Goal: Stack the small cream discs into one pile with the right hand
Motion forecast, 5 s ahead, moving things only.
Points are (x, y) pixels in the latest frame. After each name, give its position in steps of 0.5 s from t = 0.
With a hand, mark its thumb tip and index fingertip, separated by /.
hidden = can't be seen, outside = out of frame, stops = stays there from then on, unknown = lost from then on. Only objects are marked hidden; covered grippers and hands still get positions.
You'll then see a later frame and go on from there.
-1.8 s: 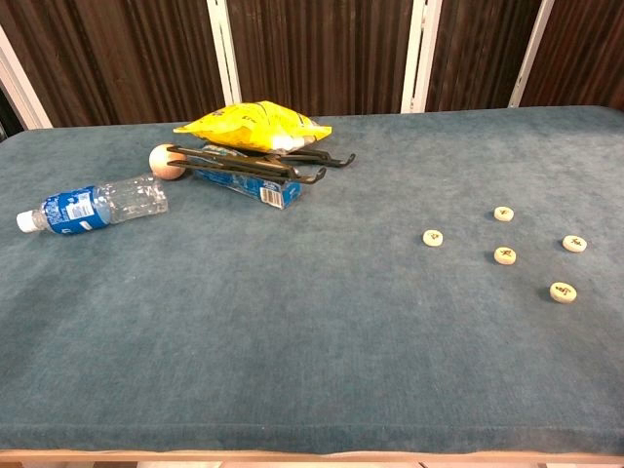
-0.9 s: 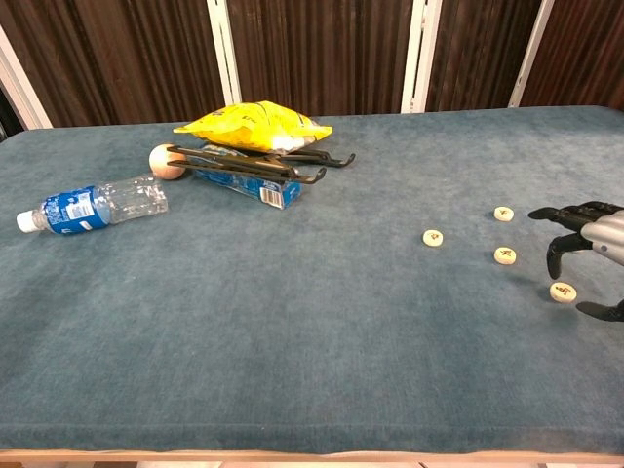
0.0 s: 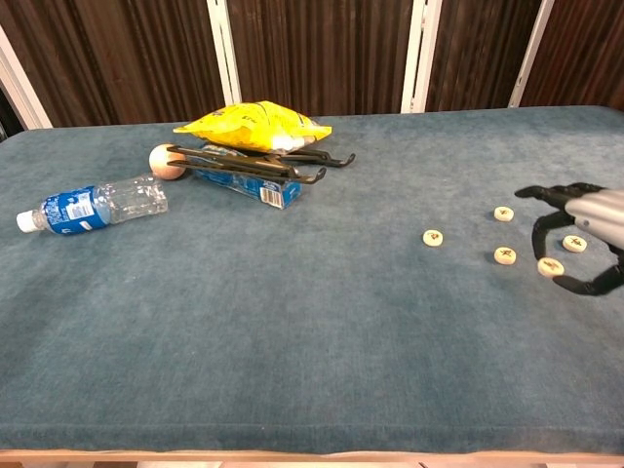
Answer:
small cream disc: (550, 267) (508, 244) (510, 249) stops
small cream disc: (574, 244) (574, 244) (574, 244) (574, 244) (574, 244) (574, 244) (574, 244) (577, 245) (527, 229) (510, 236) (511, 242)
right robot hand: (555, 279)/(541, 259) (511, 253)/(500, 235) (514, 257)/(503, 241) (514, 259)/(503, 243) (518, 253)/(501, 233) (550, 250)/(530, 228) (577, 254)/(563, 234) (576, 254)/(567, 239) (527, 238)/(515, 222) (511, 245)/(499, 229) (512, 252)/(501, 236)

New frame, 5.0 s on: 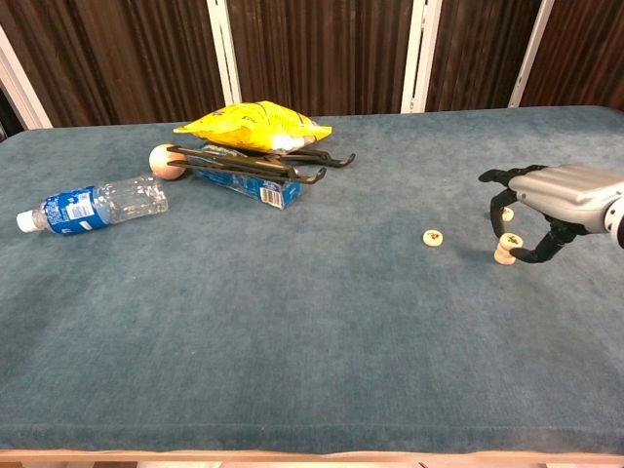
small cream disc: (433, 238) (433, 238) (433, 238) (433, 238) (433, 238) (435, 237) (453, 218) (515, 226) (514, 233) stops
right robot hand: (512, 252)/(501, 236) (513, 251)/(499, 234) (470, 244)/(457, 225) (436, 240)/(425, 219) (435, 246)/(426, 229) (434, 246)/(428, 229) (452, 230)/(446, 211) (516, 237)/(505, 218) (515, 243)/(505, 226) (515, 245)/(504, 227) (525, 242)/(502, 215)

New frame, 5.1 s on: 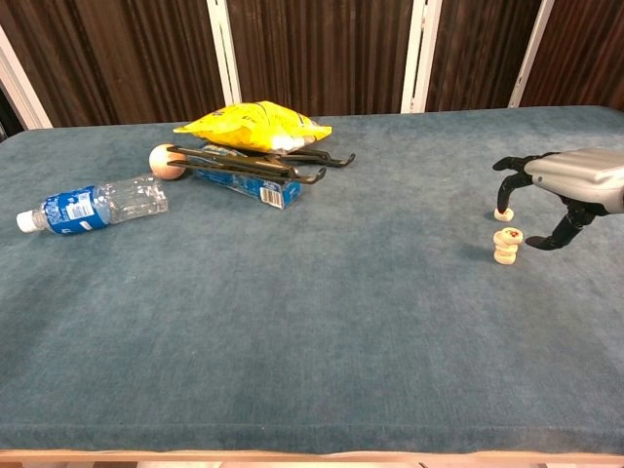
right robot hand: (527, 241)/(501, 212) (526, 258)/(499, 229) (527, 270)/(499, 237) (527, 268)/(500, 238) (510, 253)/(484, 224) (517, 252)/(491, 223) (517, 246)/(492, 218) (533, 225)/(508, 196) (531, 213)/(510, 182) (504, 219)/(490, 192) (502, 220)/(495, 203)

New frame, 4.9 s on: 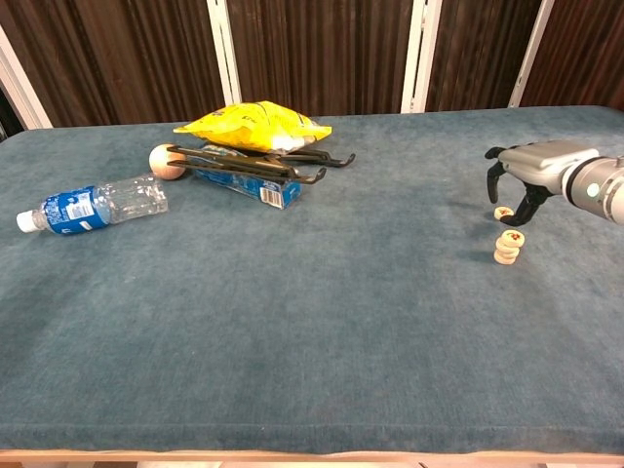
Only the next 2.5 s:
small cream disc: (504, 214) (505, 214) (501, 206) (506, 208) (525, 230) (516, 232)
right robot hand: (502, 219)/(494, 202) (502, 221)/(496, 205) (498, 214)/(492, 201) (505, 215)/(496, 203) (524, 237)/(513, 225) (516, 239)/(504, 227)

